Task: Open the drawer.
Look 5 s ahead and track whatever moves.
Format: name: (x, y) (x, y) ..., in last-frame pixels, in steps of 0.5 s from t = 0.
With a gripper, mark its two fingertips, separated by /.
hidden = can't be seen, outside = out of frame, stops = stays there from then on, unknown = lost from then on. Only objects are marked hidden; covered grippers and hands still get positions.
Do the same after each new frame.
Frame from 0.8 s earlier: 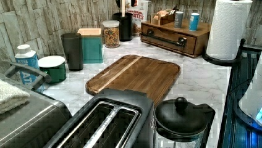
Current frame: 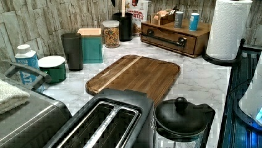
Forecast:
black robot gripper: (114, 7)/(133, 2) (115, 15)/(134, 13) (124, 22)/(142, 24) (139, 25)/(155, 26) (149, 25)/(163, 24) (150, 27)/(162, 24) (146, 34)/(158, 29) (148, 38)/(159, 32) (147, 40)/(158, 34) (146, 44)/(157, 38) (146, 46)/(157, 40)

